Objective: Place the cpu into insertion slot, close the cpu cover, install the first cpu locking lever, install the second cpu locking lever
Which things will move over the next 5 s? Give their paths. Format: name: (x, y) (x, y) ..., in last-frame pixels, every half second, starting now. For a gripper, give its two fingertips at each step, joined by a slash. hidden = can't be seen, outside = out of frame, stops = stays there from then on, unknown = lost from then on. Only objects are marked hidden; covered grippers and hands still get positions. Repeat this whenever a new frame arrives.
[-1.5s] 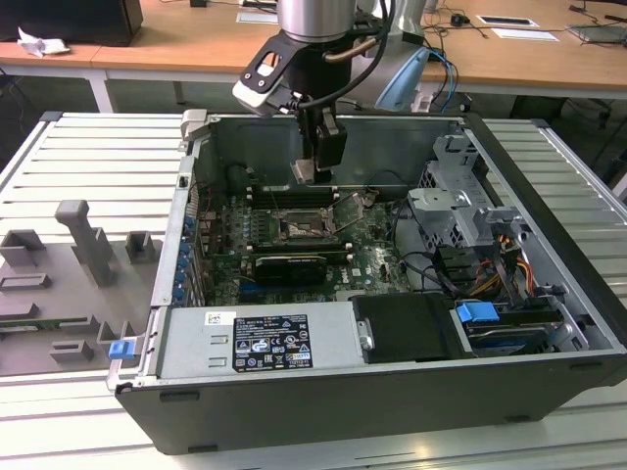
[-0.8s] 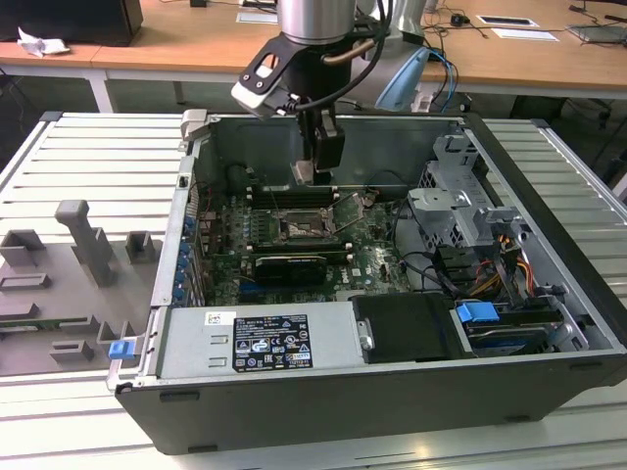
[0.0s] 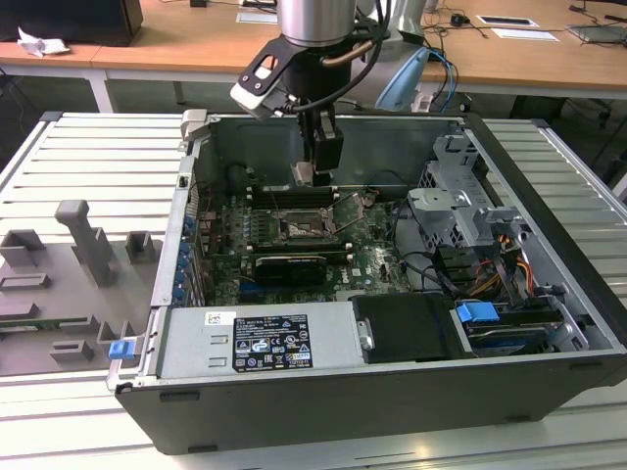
square silver CPU: (310, 173) (310, 174) (310, 174) (310, 176) (310, 176) (310, 177) (310, 178) (310, 180) (310, 181) stops

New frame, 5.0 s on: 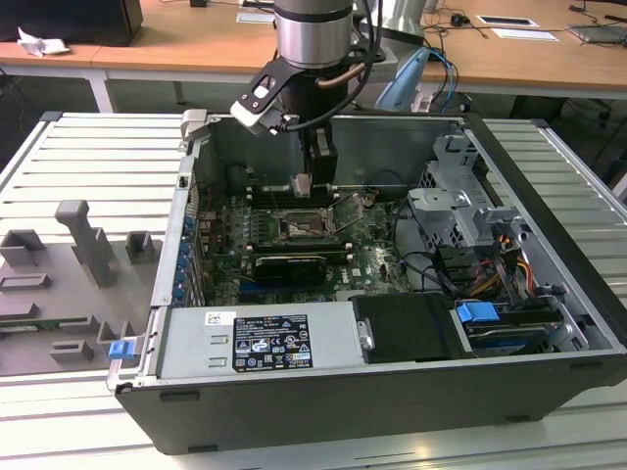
square silver CPU: (310, 186) (309, 189) (309, 191) (309, 193) (309, 194) (309, 196) (308, 199) stops
gripper: (318, 200)/(313, 179) (318, 204)/(313, 183) (317, 207)/(312, 186) (317, 207)/(312, 187) (317, 208)/(312, 187) (316, 211)/(312, 190) (316, 214)/(312, 194) stops

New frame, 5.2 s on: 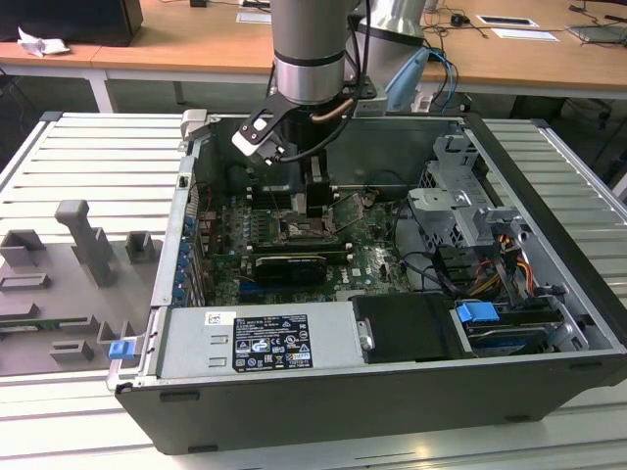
square silver CPU: (308, 205) (308, 205) (308, 207) (308, 208) (308, 211) (308, 215) (307, 218) stops
gripper: (315, 219)/(311, 199) (314, 220)/(311, 199) (314, 221)/(311, 200) (314, 223)/(311, 203) (313, 225)/(310, 205) (312, 229)/(309, 209) (310, 232)/(308, 212) (309, 233)/(307, 214) stops

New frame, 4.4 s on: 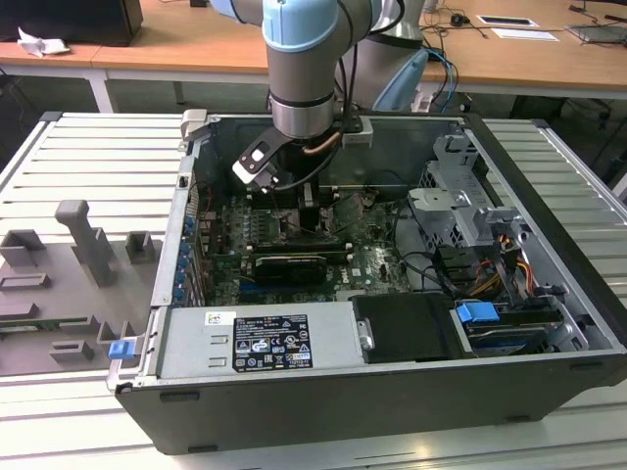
gripper: (308, 237)/(306, 217) (308, 238)/(306, 218) (308, 238)/(306, 218) (308, 239)/(306, 216) (308, 239)/(306, 216) (308, 239)/(305, 216) (307, 238)/(305, 218) (307, 239)/(305, 216) (307, 236)/(306, 213) (307, 233)/(306, 211) (307, 224)/(307, 219)

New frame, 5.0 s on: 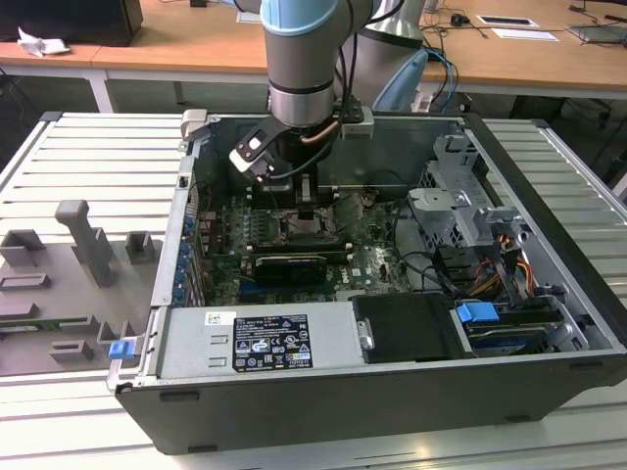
gripper: (307, 224)/(307, 219) (307, 221)/(307, 220) (307, 219)/(307, 218) (307, 217)/(307, 216) (307, 215)/(307, 214) (308, 212)/(308, 212) (308, 211)/(308, 210) stops

